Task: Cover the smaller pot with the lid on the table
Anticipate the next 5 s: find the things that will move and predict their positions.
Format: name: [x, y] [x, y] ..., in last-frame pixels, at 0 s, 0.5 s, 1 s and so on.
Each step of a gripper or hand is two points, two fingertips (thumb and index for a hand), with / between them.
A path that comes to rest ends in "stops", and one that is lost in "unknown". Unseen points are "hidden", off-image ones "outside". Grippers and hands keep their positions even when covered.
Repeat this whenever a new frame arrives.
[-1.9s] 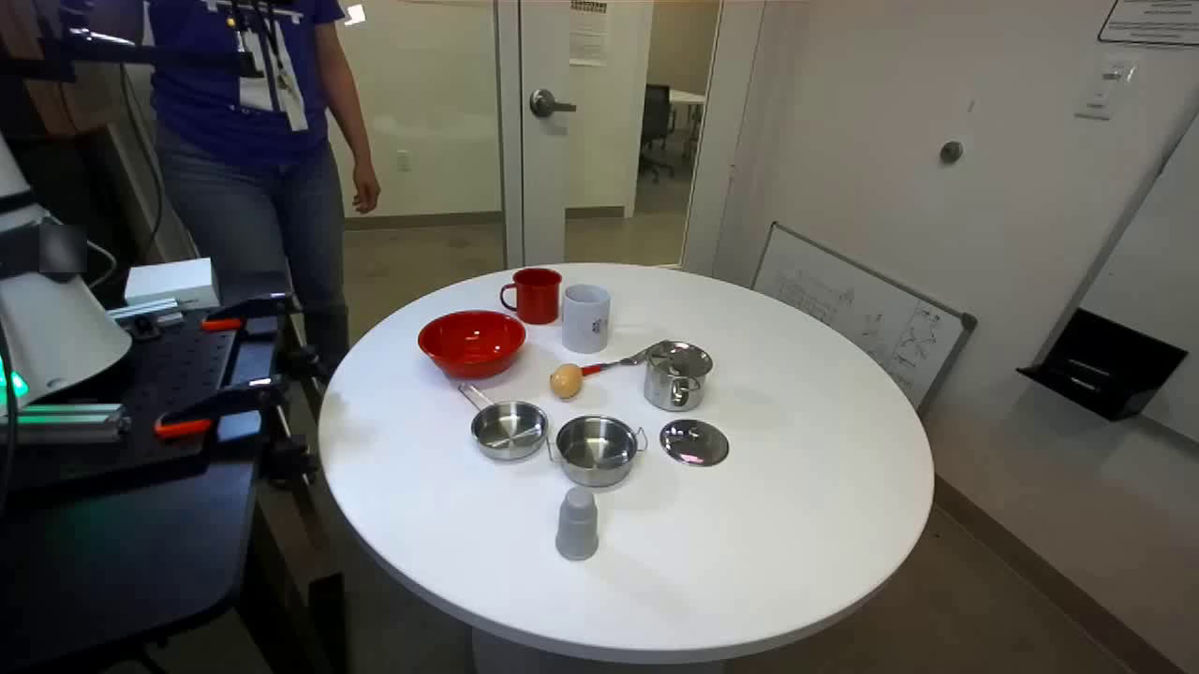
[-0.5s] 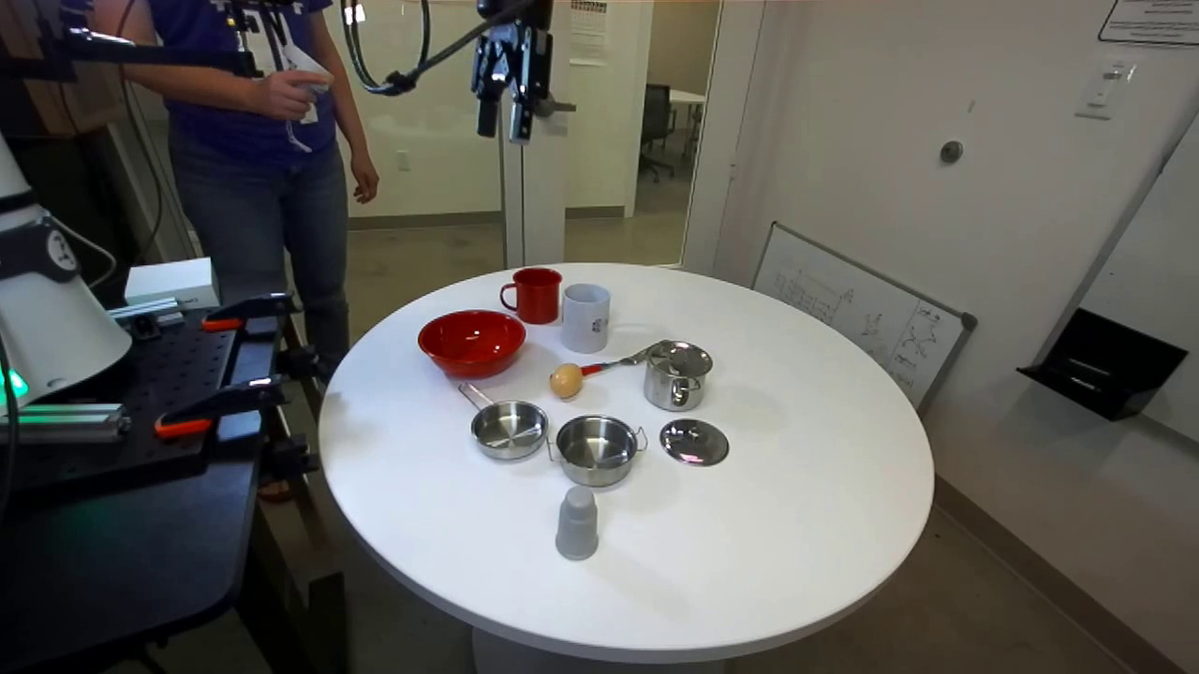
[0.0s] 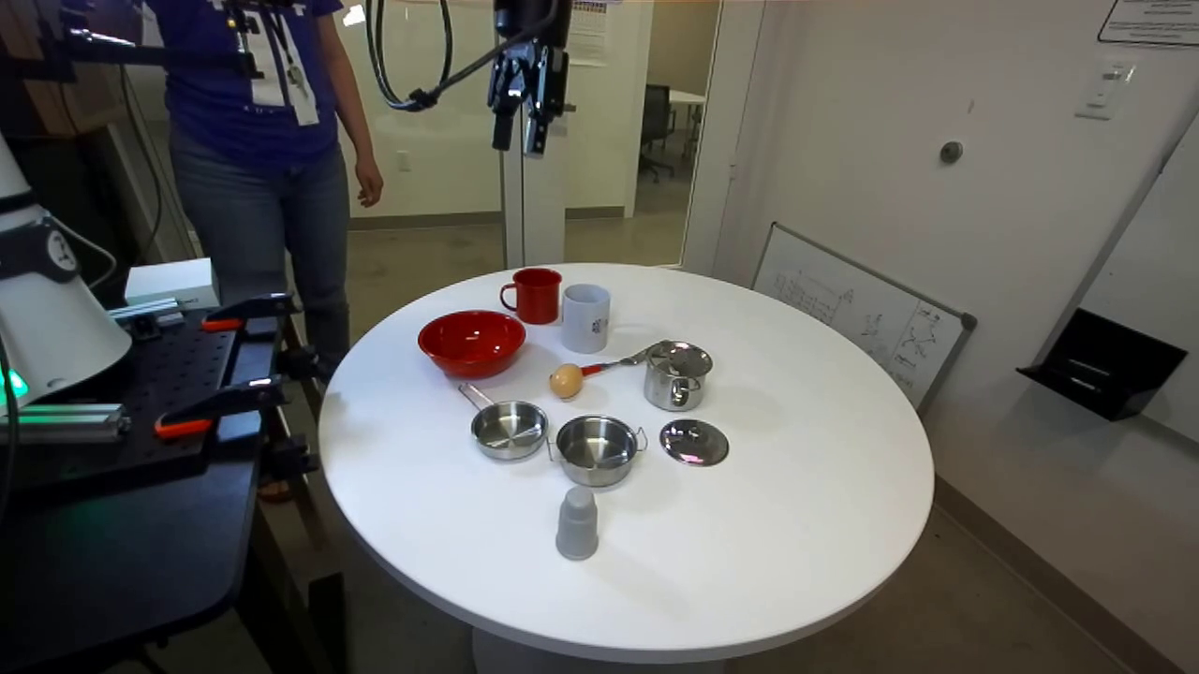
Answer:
human hand on the left: outside [174, 8]/[182, 35] [193, 66]/[210, 86] [236, 75]/[255, 103] [215, 21]/[234, 41] [182, 16]/[202, 39] [163, 10]/[184, 33] [176, 2]/[200, 22] outside [168, 2]/[185, 12] [182, 6]/[201, 16]
gripper: [535, 159]/[504, 153] [552, 198]/[522, 187] [596, 301]/[564, 281] [639, 371]/[617, 343] [682, 373]/[666, 347] [676, 391]/[664, 362] [674, 455]/[665, 415] [714, 424]/[691, 387] [720, 417]/[694, 381] [721, 423]/[696, 386] [722, 439]/[700, 401]

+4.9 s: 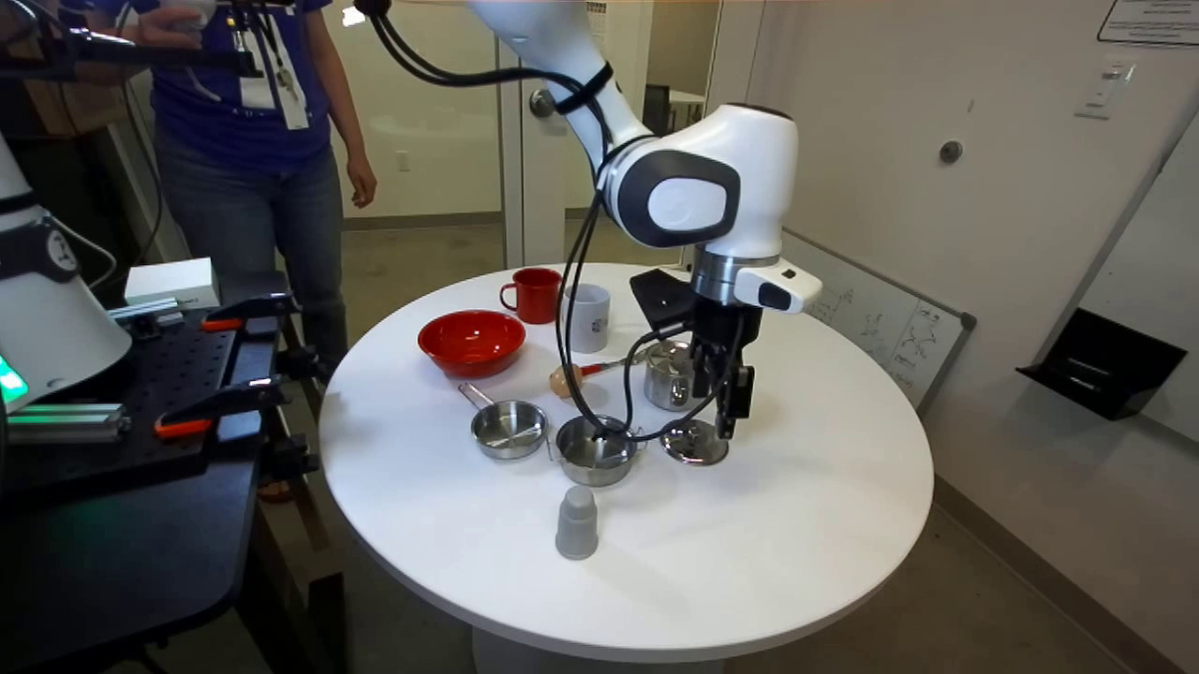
round steel lid: [693, 442] [693, 442] [693, 442] [693, 442] [693, 442] [693, 442] [693, 442] [696, 444] [701, 438] [709, 408] [695, 383]
human hand on the left: [182, 6]/[200, 15] [185, 12]/[207, 20] [189, 18]/[211, 27] [186, 22]/[207, 31] [177, 25]/[197, 36] [172, 27]/[193, 39] [170, 28]/[191, 40] [158, 17]/[178, 30] [144, 4]/[165, 17] outside outside
gripper: [722, 438]/[700, 399] [721, 445]/[701, 407] [716, 446]/[698, 407] [711, 447]/[695, 408] [704, 450]/[692, 411] [702, 446]/[696, 418] [696, 440]/[694, 431] [695, 439]/[693, 431] [704, 444]/[702, 437] [726, 417]/[724, 410] [706, 375]/[705, 370]

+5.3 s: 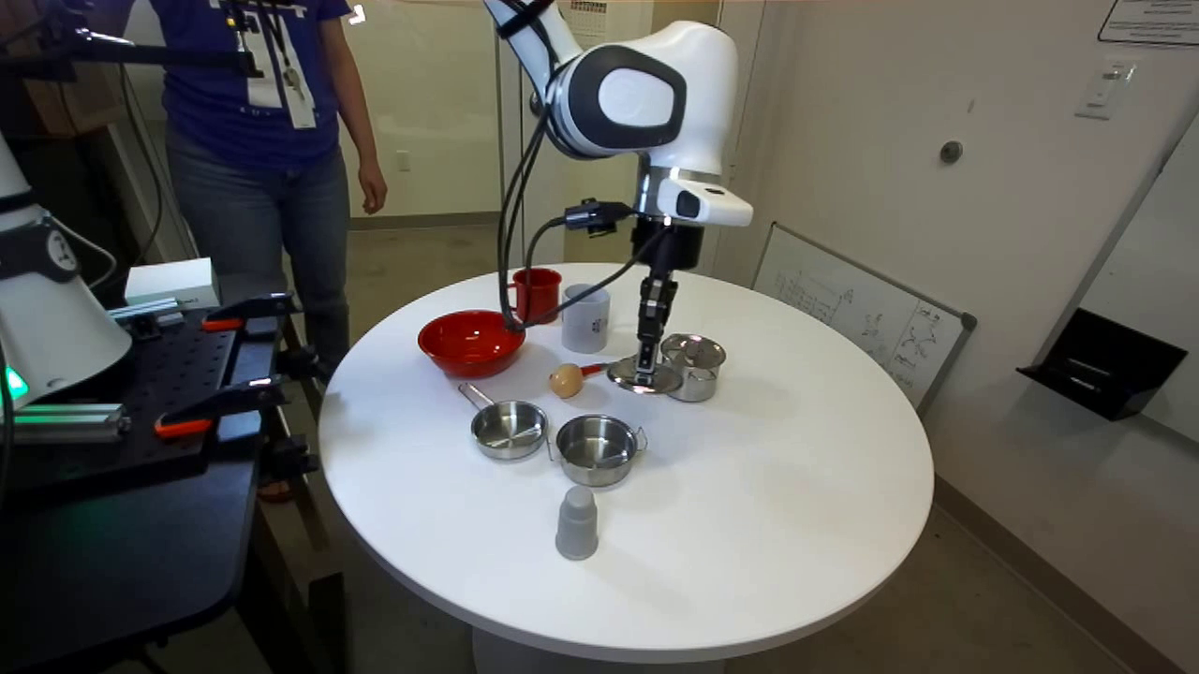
round steel lid: [644, 376] [620, 378] [603, 400] [592, 418] [591, 425] [591, 432] [591, 437] [593, 439] [595, 440] stops
human hand on the left: outside [193, 0]/[214, 7] [175, 2]/[195, 12] [161, 5]/[180, 16] [157, 10]/[177, 19] [153, 14]/[173, 22] [152, 18]/[173, 26] [157, 21]/[178, 29] [163, 23]/[183, 32] [169, 24]/[190, 34] [174, 24]/[194, 35]
gripper: [648, 371]/[650, 367] [620, 373]/[622, 369] [611, 390]/[615, 385] [588, 413]/[594, 408] [583, 421]/[590, 415] [587, 427]/[594, 422] [587, 431]/[594, 425] [588, 432]/[595, 427] [589, 435]/[597, 429] [591, 440]/[599, 435] [600, 443]/[607, 437]

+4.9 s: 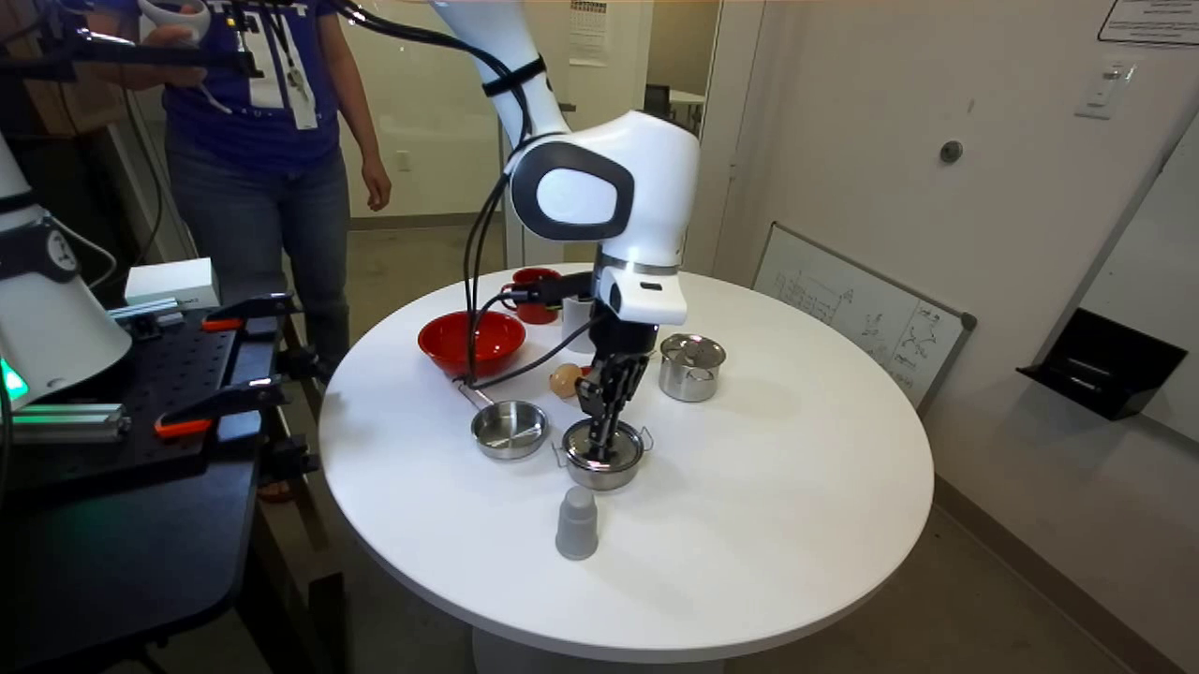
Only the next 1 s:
gripper: [599, 442]/[606, 437] [595, 449]/[619, 431] [589, 448]/[627, 421]

